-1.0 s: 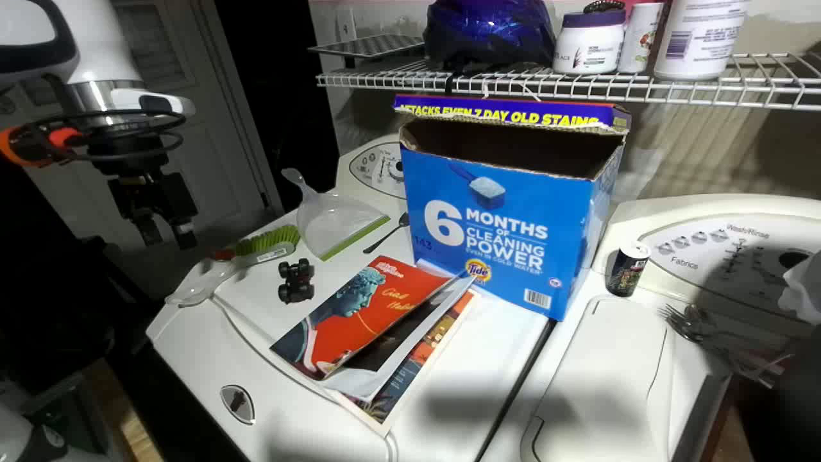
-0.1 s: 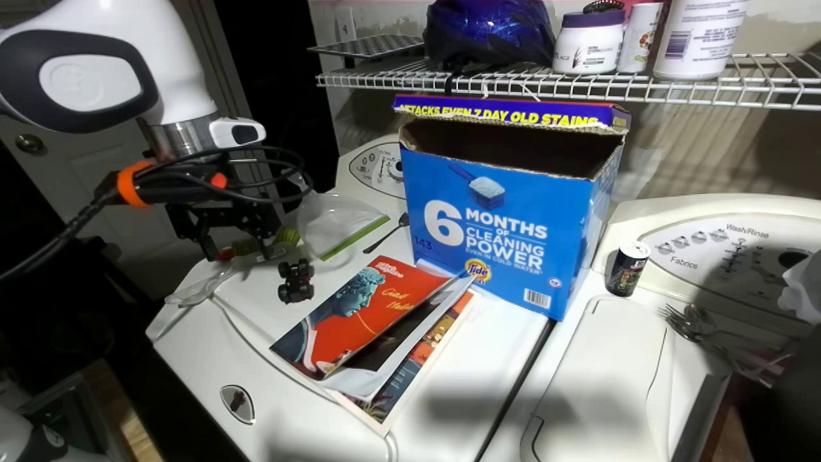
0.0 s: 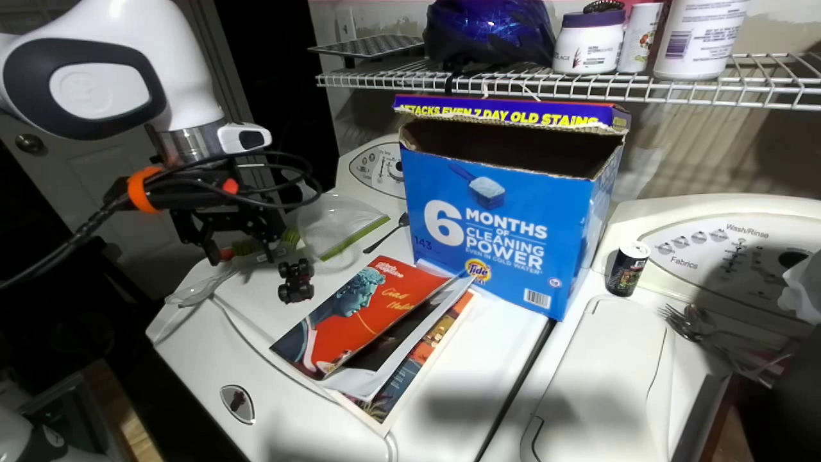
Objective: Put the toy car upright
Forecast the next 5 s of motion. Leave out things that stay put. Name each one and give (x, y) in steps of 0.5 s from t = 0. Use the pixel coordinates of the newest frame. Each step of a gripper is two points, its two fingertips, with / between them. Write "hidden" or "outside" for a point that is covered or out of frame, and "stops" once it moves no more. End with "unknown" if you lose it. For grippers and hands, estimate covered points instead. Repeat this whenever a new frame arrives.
red and black toy car: (296, 281) (296, 281) (296, 281) (296, 281) (299, 292) (301, 303) (299, 313) (314, 313) (350, 309) (364, 312) (366, 309)
orange-covered magazine: (369, 327) (369, 327) (369, 327) (369, 327) (371, 334) (373, 340) stops
gripper: (272, 261)/(220, 263) (293, 279)/(241, 285) (315, 279)/(266, 287) (317, 287)/(280, 293) (319, 309)/(285, 316) (318, 301)/(280, 309) (317, 296)/(277, 305) (333, 301)/(292, 315) (369, 293)/(333, 314) (383, 296)/(351, 319) (386, 293)/(356, 317)

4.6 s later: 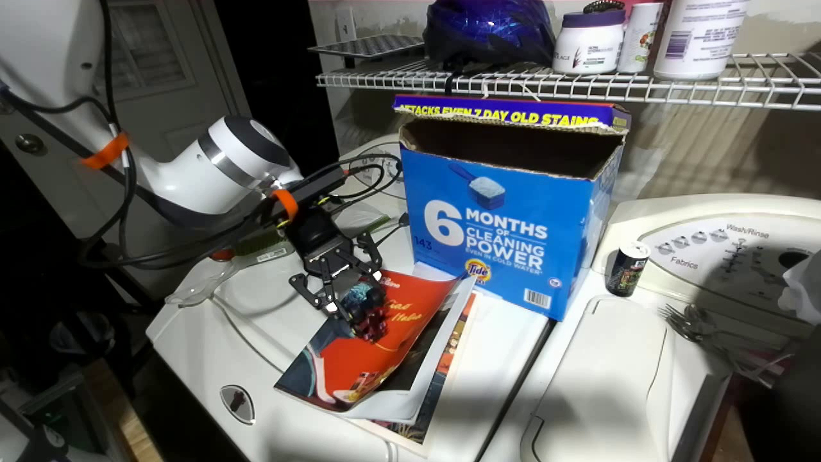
red and black toy car: (366, 313) (366, 309) (367, 304) (366, 300) (359, 296) (349, 291) (333, 286) (321, 283) stops
gripper: (383, 297)/(353, 320) (386, 292)/(357, 316) (381, 285)/(354, 309) (375, 279)/(349, 302) (365, 279)/(339, 300) (359, 277)/(331, 295) (343, 274)/(316, 289) (329, 270)/(301, 282) (329, 265)/(294, 278) (331, 248)/(289, 261) (320, 214)/(274, 224)

